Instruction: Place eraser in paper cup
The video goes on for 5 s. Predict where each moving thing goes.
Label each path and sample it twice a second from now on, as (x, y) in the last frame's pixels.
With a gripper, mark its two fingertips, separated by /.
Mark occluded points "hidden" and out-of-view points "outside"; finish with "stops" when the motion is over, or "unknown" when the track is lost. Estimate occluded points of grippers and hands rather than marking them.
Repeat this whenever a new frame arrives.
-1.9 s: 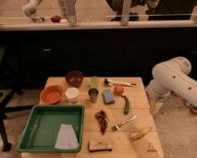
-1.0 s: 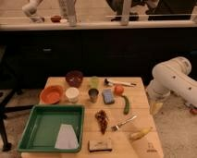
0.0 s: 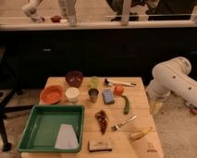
robot's right gripper: (152, 114)/(146, 92) (151, 121)/(145, 98) (146, 138)/(141, 112) (146, 138)/(141, 112) (143, 145)/(137, 118) outside/(125, 134) outside/(114, 136) outside/(108, 134) outside/(107, 134) outside/(107, 134) outside/(107, 136)

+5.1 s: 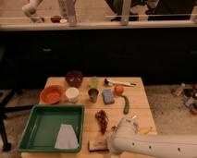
whiteboard eraser: (100, 145) (100, 145) (100, 146) (101, 146) (95, 147) (91, 144) (92, 132) (94, 124) (94, 120) (92, 118) (91, 116)
robot's right gripper: outside/(106, 136) outside/(100, 135) (106, 151)/(103, 140) (106, 146)/(106, 145) (100, 146)/(100, 144) (96, 143)/(95, 141) (97, 129)/(96, 128) (101, 121)/(100, 120) (100, 119)/(99, 118) (100, 119)/(100, 118) (97, 117)/(96, 116)

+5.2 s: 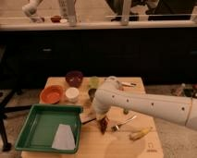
whiteboard eraser: (90, 116) (83, 108) (81, 104) (80, 103) (79, 103) (75, 98) (72, 93) (70, 92) (72, 91) stops
robot's right gripper: (96, 115)/(95, 113) (88, 108)/(88, 106) (85, 103)/(84, 102) (85, 103)/(85, 102) (84, 104)/(84, 103) (81, 98)/(80, 97) (77, 94)/(77, 93) (75, 92)/(75, 91) (77, 92)/(76, 91) (76, 91)/(76, 90) (77, 93)/(76, 88)

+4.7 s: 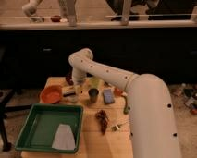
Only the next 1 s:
robot's right gripper: (76, 91)/(76, 90) (77, 95)/(75, 87) (78, 98)/(74, 83)

